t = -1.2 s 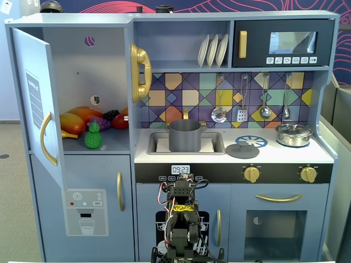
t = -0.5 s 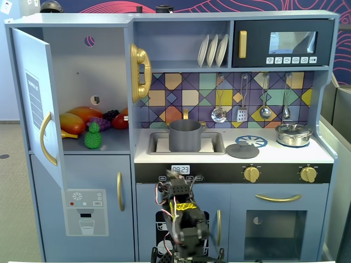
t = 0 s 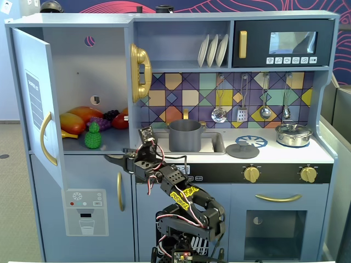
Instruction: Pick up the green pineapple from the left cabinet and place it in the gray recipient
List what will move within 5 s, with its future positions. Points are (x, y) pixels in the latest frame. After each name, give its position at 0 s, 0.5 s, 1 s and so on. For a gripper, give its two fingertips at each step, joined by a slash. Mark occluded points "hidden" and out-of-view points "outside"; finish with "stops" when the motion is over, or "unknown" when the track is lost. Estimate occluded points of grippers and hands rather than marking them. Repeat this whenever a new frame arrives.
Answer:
black robot gripper: (104, 156)/(107, 155) (95, 151)/(106, 148) (86, 147)/(105, 142) (77, 143)/(104, 135) (78, 140)/(100, 135) (78, 141)/(95, 138) (93, 141)/(110, 138) (133, 131)/(147, 129) (172, 120)/(185, 120) (178, 117)/(191, 117) (176, 117)/(189, 117)

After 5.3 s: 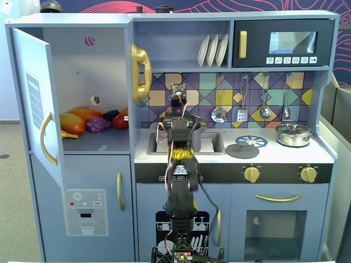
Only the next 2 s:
black robot gripper: (175, 117)/(188, 117) (178, 156)/(186, 156) (180, 196)/(184, 196) (183, 202)/(185, 202) (183, 202)/(185, 202)

